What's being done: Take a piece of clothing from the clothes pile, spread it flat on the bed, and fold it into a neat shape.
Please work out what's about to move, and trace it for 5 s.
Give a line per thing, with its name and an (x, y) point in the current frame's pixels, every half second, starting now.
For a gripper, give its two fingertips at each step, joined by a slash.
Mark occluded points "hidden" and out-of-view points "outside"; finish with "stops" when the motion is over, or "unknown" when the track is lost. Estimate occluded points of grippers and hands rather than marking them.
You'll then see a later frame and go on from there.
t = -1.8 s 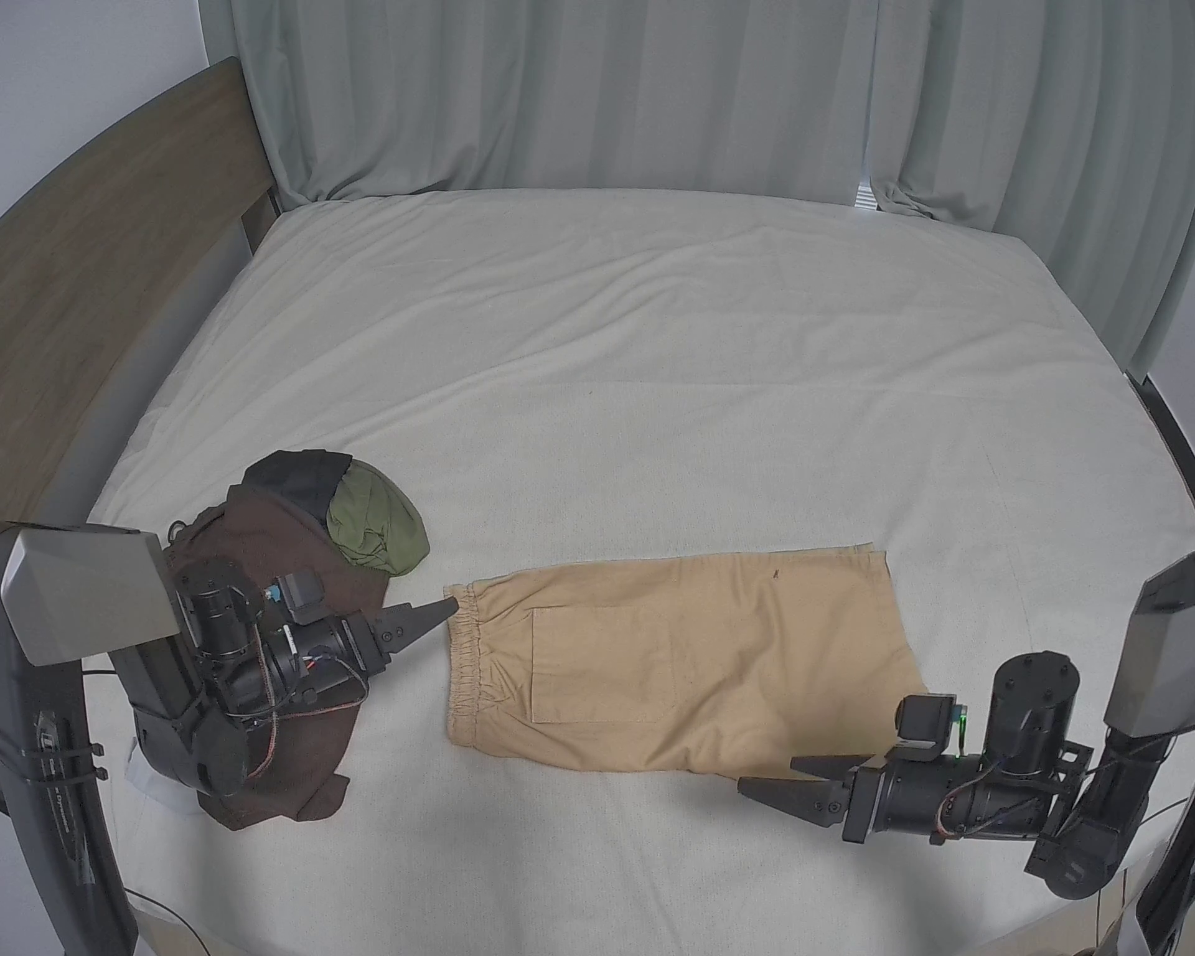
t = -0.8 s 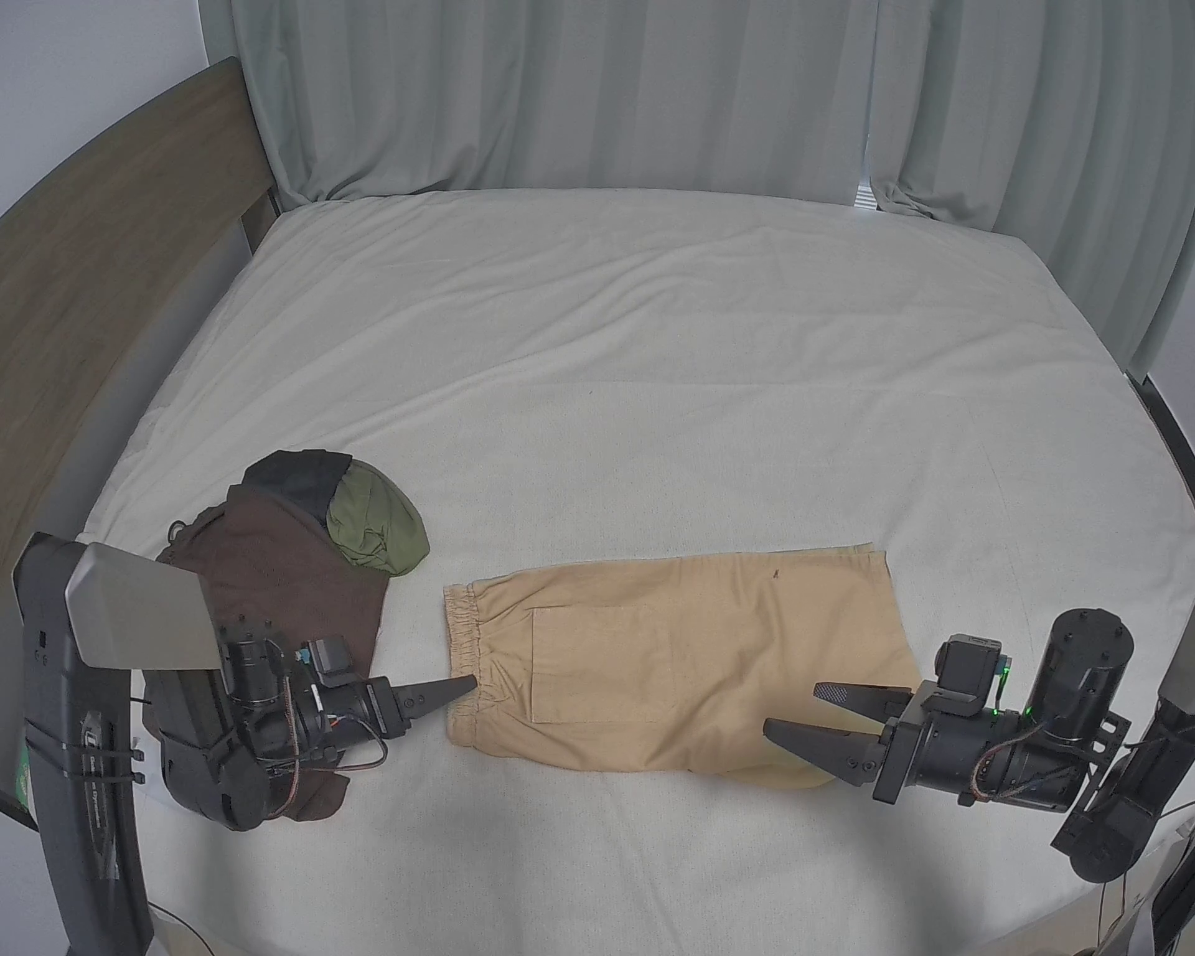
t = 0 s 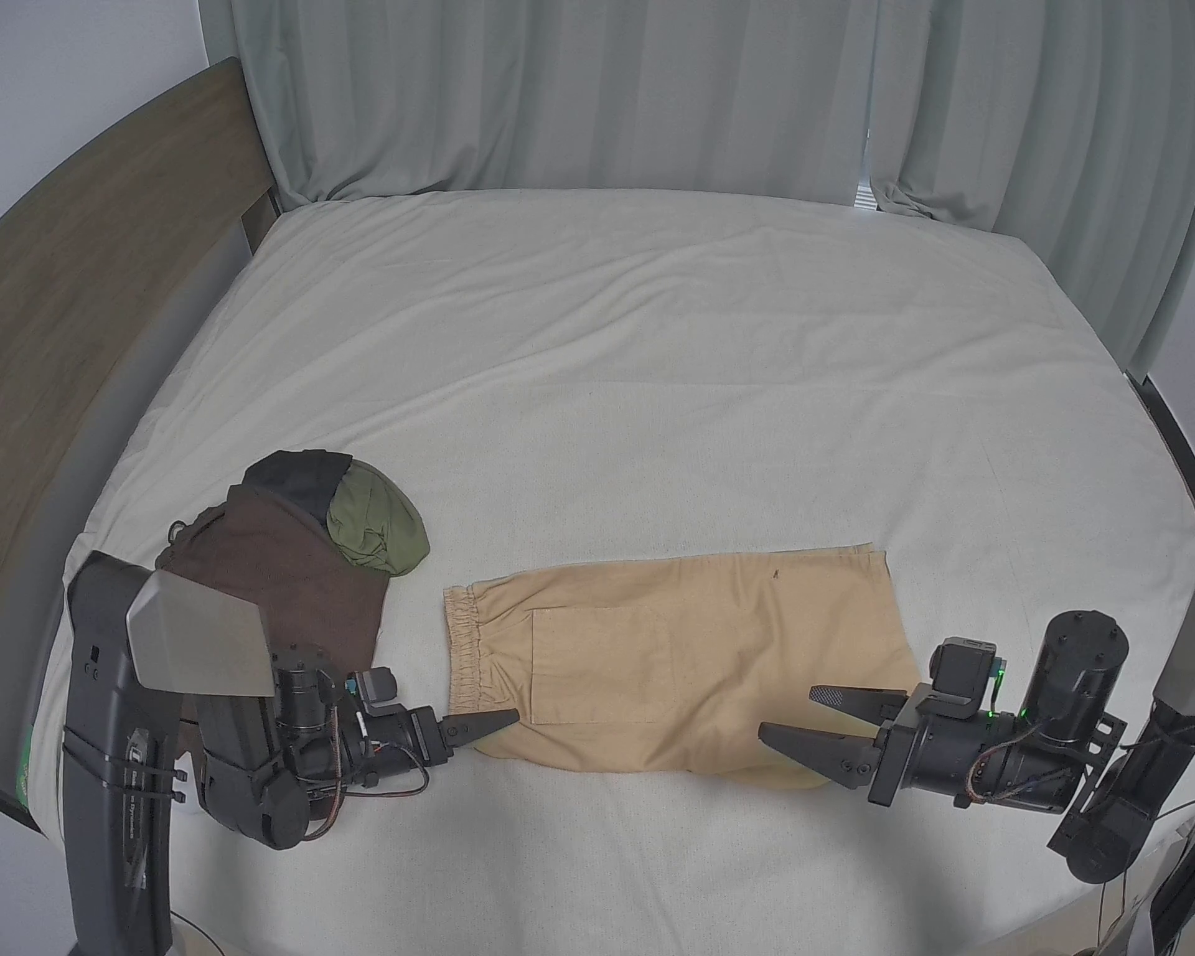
tan shorts: (691, 665) (691, 665) (691, 664) (680, 663) (661, 664) (636, 665) (595, 667) (591, 671) (606, 672) (631, 672) (652, 673)
robot's left gripper: (472, 724)/(515, 716) (487, 699)/(525, 682) (504, 679)/(511, 674) (501, 680)/(507, 676) (478, 666)/(484, 664) (430, 652)/(436, 650) (373, 642)/(379, 641) (384, 645)/(389, 644) (450, 638)/(456, 639) (515, 635)/(522, 636) (572, 636)/(579, 637)
robot's right gripper: (765, 723)/(816, 687) (760, 730)/(812, 692) (761, 732)/(813, 693) (760, 736)/(813, 697) (756, 743)/(810, 705) (751, 753)/(806, 715) (749, 757)/(803, 719) (750, 756)/(804, 719) (754, 749)/(809, 714) (758, 745)/(812, 711) (772, 713)/(826, 685)

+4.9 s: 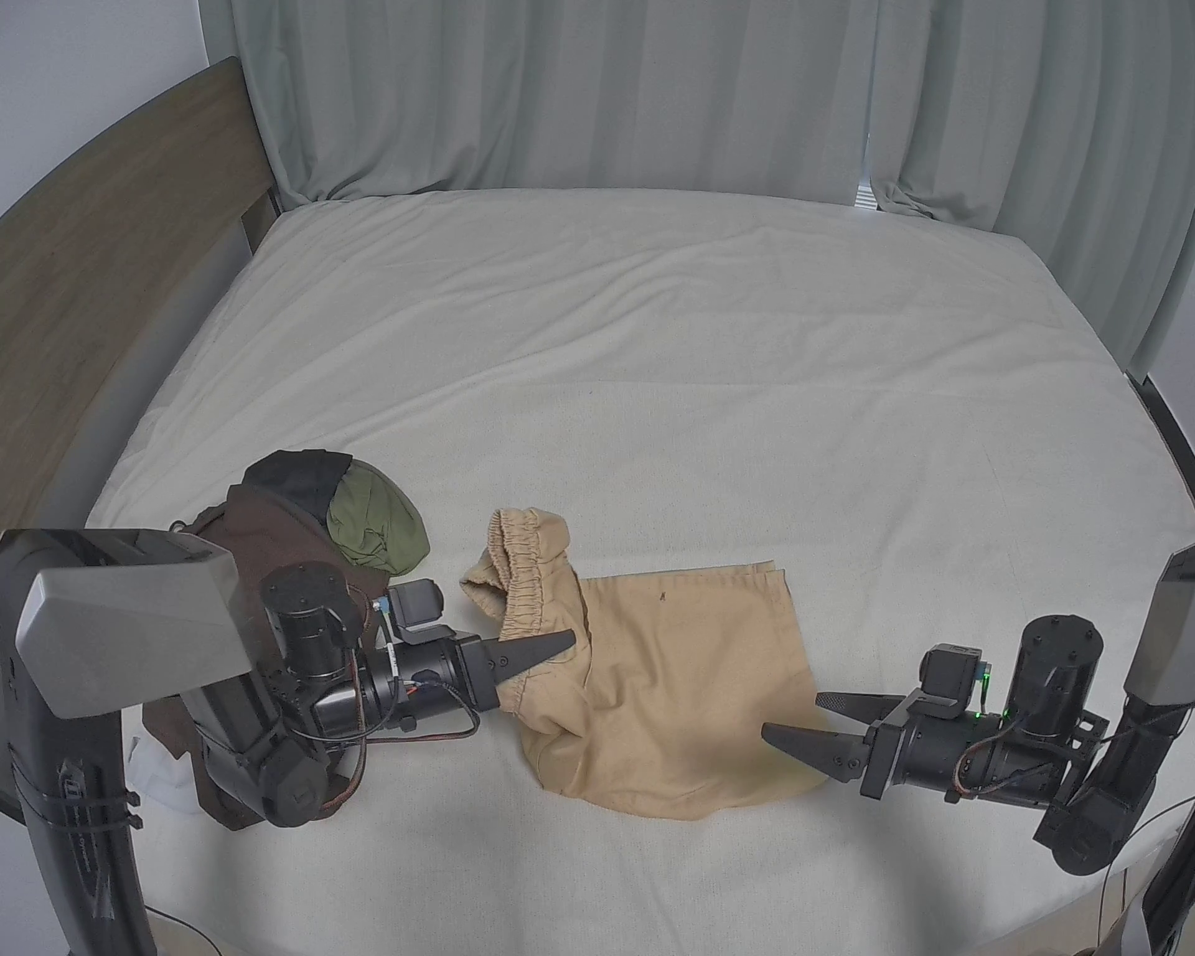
tan shorts: (648, 672) (667, 674) (685, 678) (696, 684) (699, 691) stops
robot's left gripper: (563, 635)/(570, 635) (607, 630)/(614, 630) (678, 641)/(686, 641) (716, 669)/(725, 669) (691, 659)/(744, 656) (644, 628)/(697, 626) (528, 597)/(575, 593) (418, 578)/(456, 580) (307, 572)/(354, 625) (284, 553)/(333, 621) (284, 555)/(332, 626)
robot's right gripper: (767, 723)/(821, 693) (791, 684)/(844, 662) (815, 649)/(866, 635) (825, 628)/(876, 618) (823, 633)/(873, 622) (818, 642)/(869, 630) (808, 652)/(860, 638) (800, 661)/(852, 644) (793, 674)/(846, 655) (792, 724)/(849, 708) (795, 753)/(852, 744)

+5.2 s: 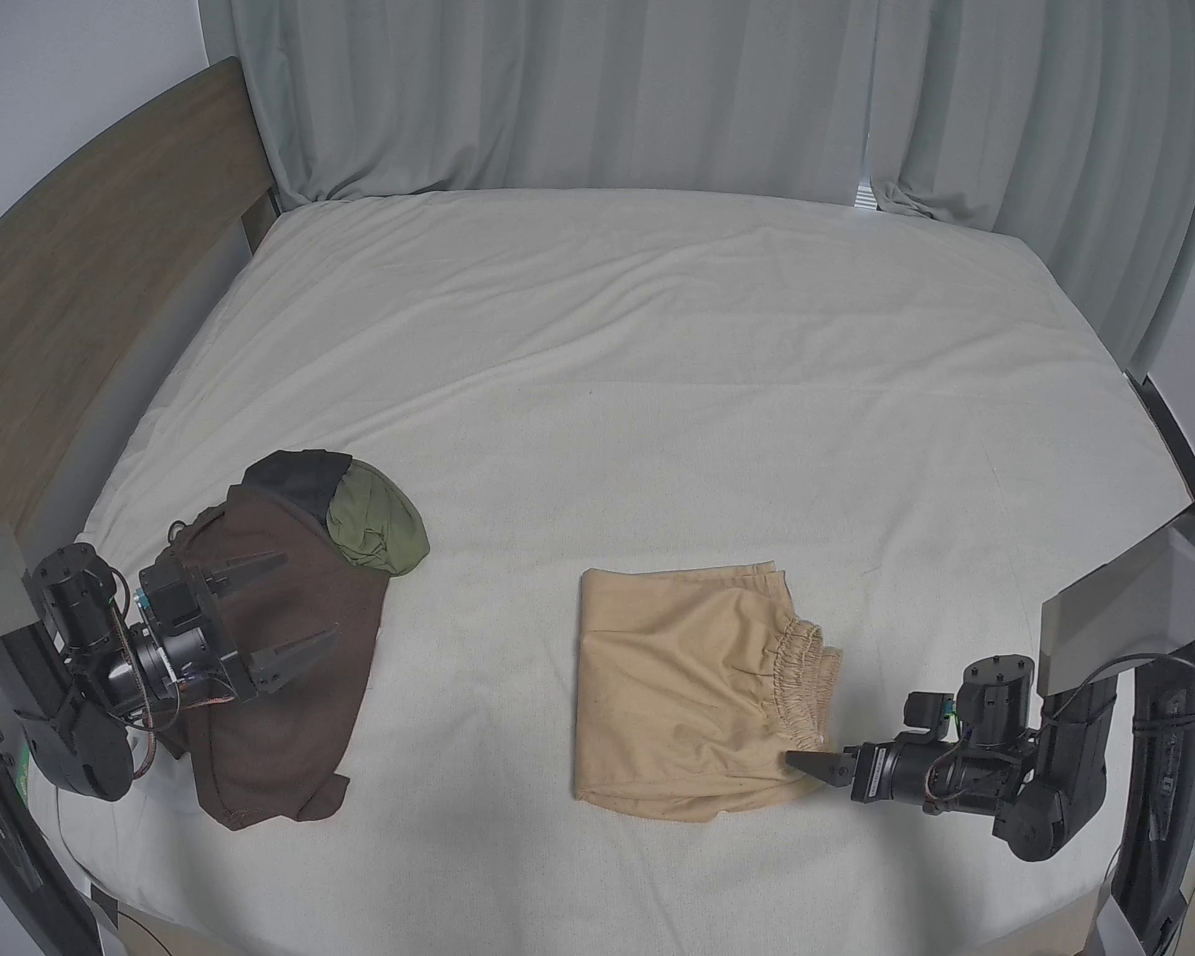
tan shorts: (700, 693) (700, 693) (698, 693) (694, 691) (691, 687) (687, 680) (684, 668) (681, 647) (678, 627) (669, 588) (652, 521)
robot's right gripper: (791, 751)/(848, 746) (767, 738)/(821, 750) (728, 718)/(781, 741) (749, 729)/(762, 734) (748, 725)/(761, 731) (747, 693)/(759, 698) (727, 656)/(739, 661) (728, 620)/(738, 625) (726, 594)/(736, 599) (716, 532)/(725, 538) (702, 450)/(710, 458)

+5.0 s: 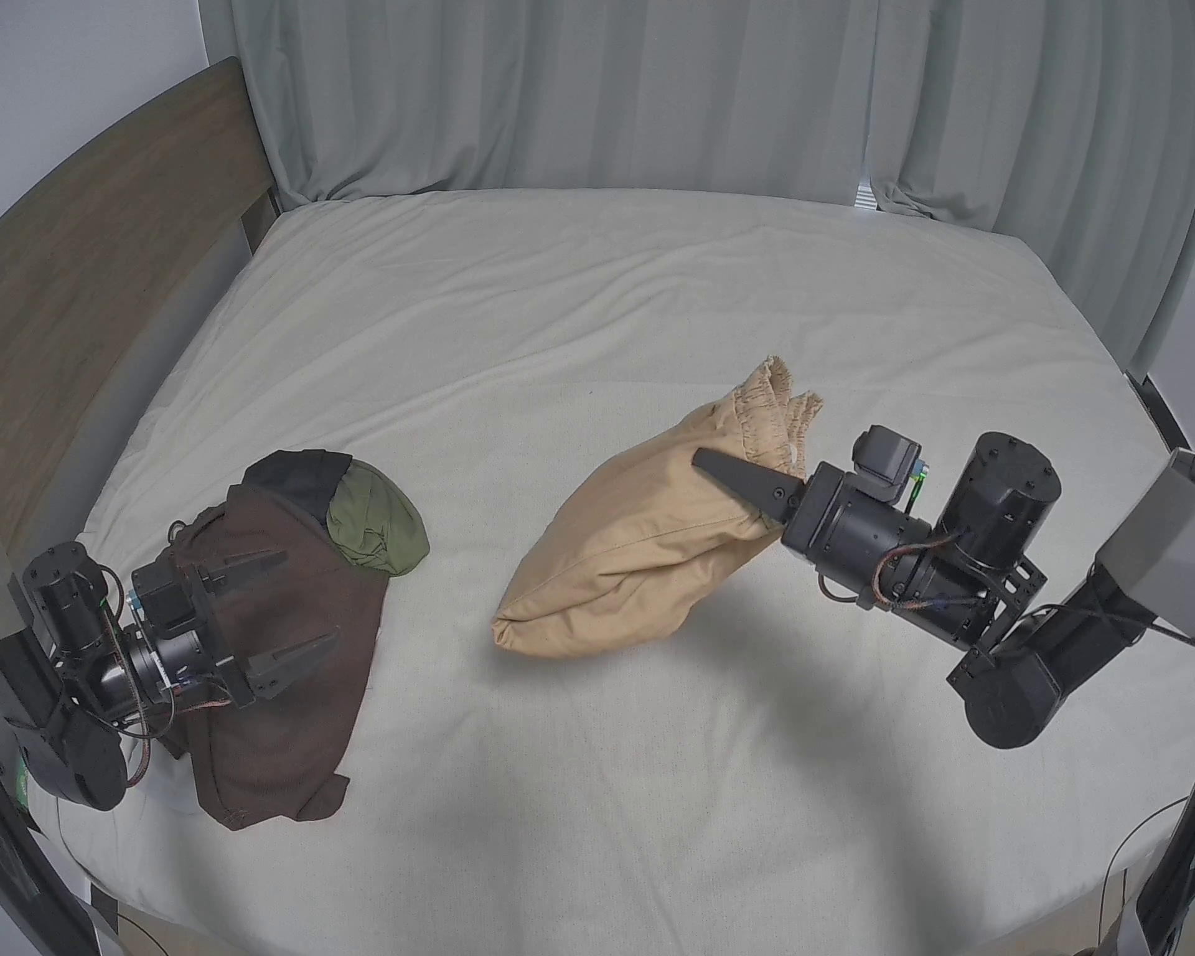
tan shorts: (652, 521) (648, 465) (648, 443) (643, 418) (642, 431) (645, 485) (648, 517) (652, 525) (656, 534) stops
robot's left gripper: (284, 553)/(333, 630) (284, 554)/(333, 631) (286, 558)/(335, 634) (288, 561)/(337, 636) (293, 566)/(342, 643) (301, 572)/(349, 650) stops
robot's right gripper: (702, 450)/(710, 458) (692, 392)/(700, 400) (688, 375)/(696, 385) (683, 359)/(689, 370) (680, 341)/(686, 352) (678, 456)/(686, 465) (700, 524)/(708, 532) (694, 521)/(722, 550) (704, 564)/(744, 594) (676, 605)/(721, 625) (688, 431)/(719, 463)

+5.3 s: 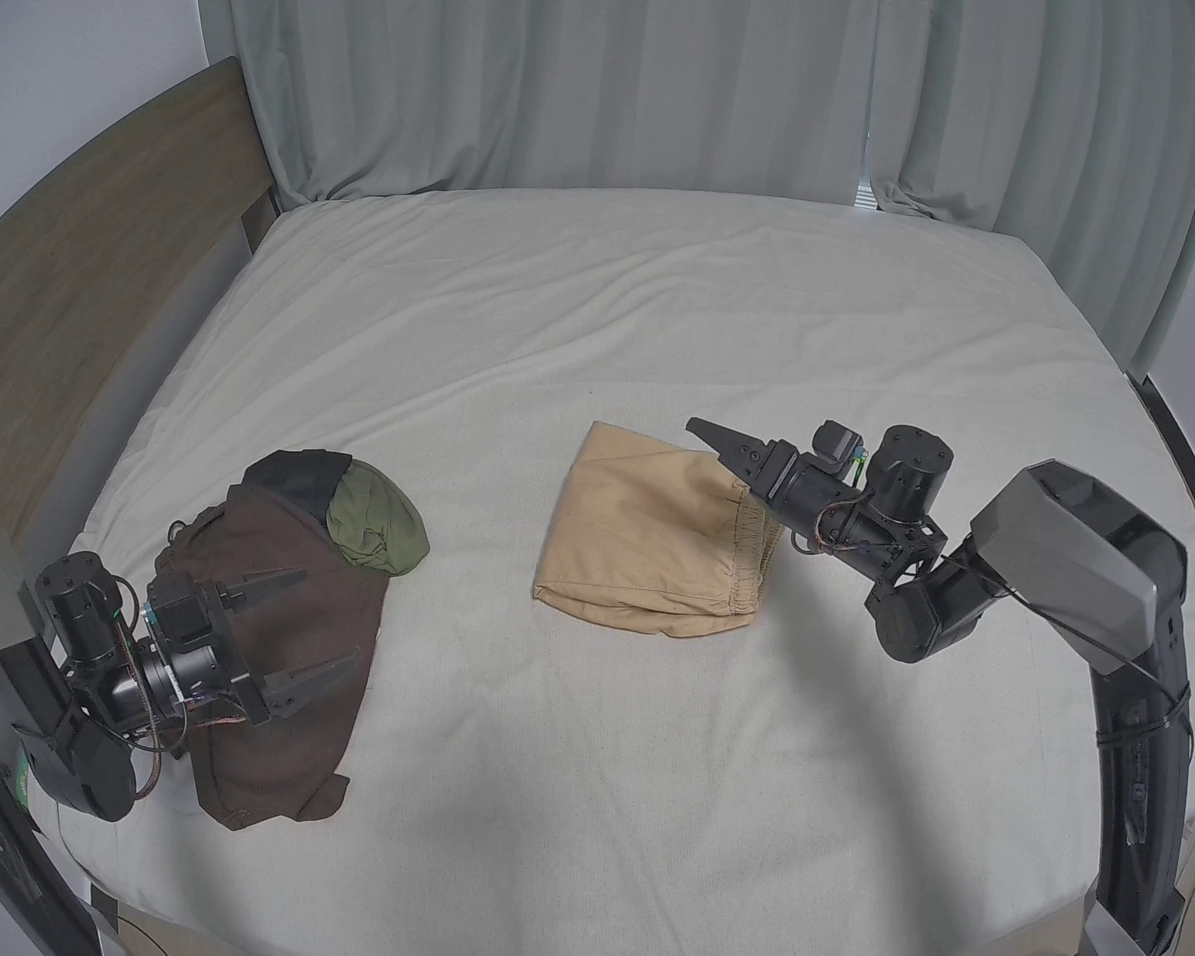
robot's left gripper: (304, 572)/(352, 650) (309, 579)/(357, 657) (312, 580)/(359, 658) (348, 579)/(394, 669) (430, 624)/(463, 753) (431, 686)/(455, 855) (356, 657)/(393, 858) (253, 614)/(311, 815) (141, 644)/(206, 870) (34, 695)/(107, 929) (25, 740)/outside
robot's right gripper: (694, 420)/(725, 452) (726, 485)/(759, 508) (733, 476)/(767, 499) (770, 412)/(815, 427) (878, 427)/(939, 419) (1025, 435)/(1075, 424) (1126, 440)/(1160, 419) outside outside outside outside

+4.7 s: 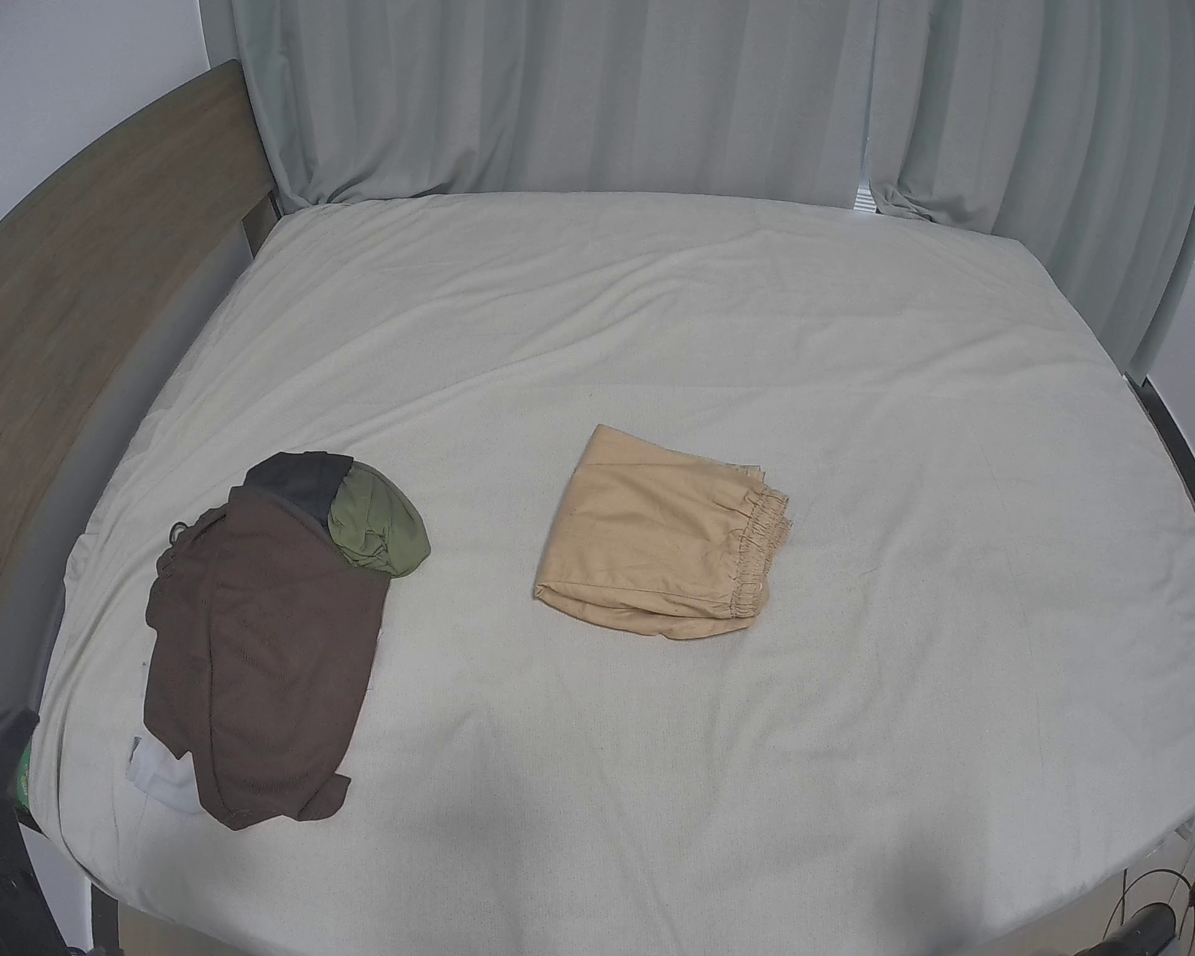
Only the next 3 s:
robot's left gripper: (24, 707)/(102, 938) (27, 761)/outside (24, 773)/outside (49, 766)/(142, 898) (63, 775)/(155, 879) (77, 799)/(170, 887) (63, 793)/(153, 868)
robot's right gripper: outside outside outside (1182, 745)/outside (1172, 752)/outside (1152, 771)/outside (1125, 800)/(1187, 754)

